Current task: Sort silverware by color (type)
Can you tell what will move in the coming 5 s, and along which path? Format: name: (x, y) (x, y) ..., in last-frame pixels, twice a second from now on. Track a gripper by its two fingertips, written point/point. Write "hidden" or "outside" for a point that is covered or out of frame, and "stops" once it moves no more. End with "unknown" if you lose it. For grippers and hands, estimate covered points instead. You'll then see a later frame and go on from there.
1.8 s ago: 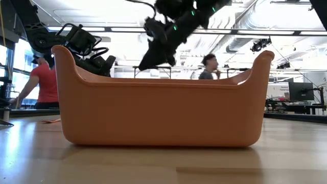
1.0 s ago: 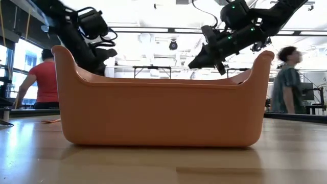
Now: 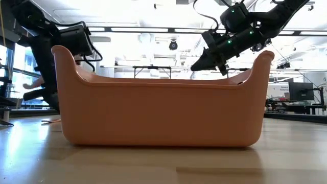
robot's left gripper: (70, 119)/(74, 118) (98, 106)/(98, 106) (128, 82)/(128, 82) (161, 79)/(161, 79) (166, 97)/(166, 97) (163, 100)/(164, 100) (170, 83)/(170, 83) (153, 72)/(153, 72) (124, 81)/(124, 81) (119, 74)/(119, 74) (119, 74)/(119, 74)
robot's right gripper: (191, 69)/(191, 69) (190, 68)/(190, 68) (190, 68)/(190, 68) (191, 69)/(191, 69) (192, 69)/(192, 69) (192, 69)/(192, 69) (191, 68)/(191, 68) (197, 81)/(197, 81) (250, 80)/(250, 80) outside outside

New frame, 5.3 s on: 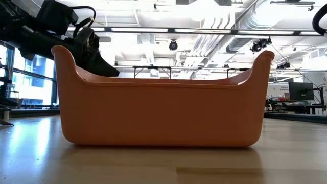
robot's left gripper: (119, 74)/(119, 74) (118, 75)/(118, 75) (118, 76)/(118, 76) (116, 80)/(116, 80) (116, 80)/(116, 80) (116, 80)/(116, 80) (116, 80)/(116, 80) (116, 81)/(116, 81) (116, 81)/(116, 81) (112, 87)/(112, 87) (112, 88)/(112, 88)
robot's right gripper: outside outside outside outside outside outside outside outside outside (155, 53)/(155, 53) (162, 98)/(162, 99)

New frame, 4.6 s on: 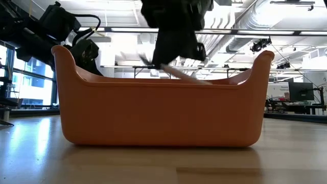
black fork: (2, 123) (2, 123) (2, 123) (2, 123) (2, 123) (2, 123) (3, 122) (5, 122) (6, 121) (8, 121) (10, 121)
robot's left gripper: (112, 88)/(112, 88) (112, 88)/(112, 88) (113, 87)/(113, 87) (114, 87)/(114, 87) (84, 94)/(84, 94) (20, 89)/(25, 87) outside outside outside outside/(8, 123) outside/(0, 119)
robot's right gripper: (157, 65)/(157, 65) (161, 98)/(162, 99) (151, 37)/(151, 38) (148, 56)/(148, 56) (182, 48)/(182, 48) (193, 53)/(193, 53) (194, 53)/(194, 53) (194, 54)/(194, 54) stops

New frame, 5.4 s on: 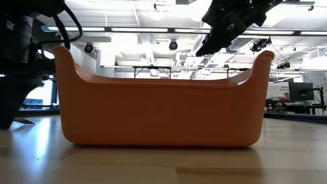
black fork: (10, 121) (37, 105) (93, 64) (146, 57) (158, 67) hidden hidden hidden hidden hidden hidden
robot's left gripper: outside (37, 104)/(37, 103) (106, 61)/(106, 61) (156, 51)/(156, 50) (164, 84)/(164, 84) (161, 103)/(162, 102) (162, 76)/(162, 76) (138, 54)/(138, 54) (109, 55)/(109, 55) (98, 55)/(98, 55) (96, 51)/(96, 51)
robot's right gripper: (197, 55)/(197, 55) (194, 52)/(194, 52) (186, 46)/(186, 46) (201, 47)/(201, 47) (215, 52)/(215, 52) (217, 51)/(217, 51) (217, 52)/(217, 52) (205, 52)/(205, 52) (193, 42)/(193, 42) (215, 42)/(215, 42) (239, 46)/(239, 46)

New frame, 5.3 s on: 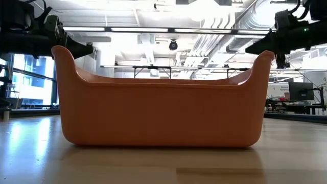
robot's left gripper: (94, 51)/(94, 51) (90, 52)/(90, 52) (90, 53)/(90, 53) (90, 52)/(90, 52) (90, 47)/(90, 47) (89, 59)/(89, 59) stops
robot's right gripper: (245, 50)/(245, 50) (246, 55)/(246, 55) (246, 56)/(246, 56) (244, 52)/(244, 52) (244, 48)/(244, 48) (243, 55)/(243, 55) (245, 70)/(245, 70) stops

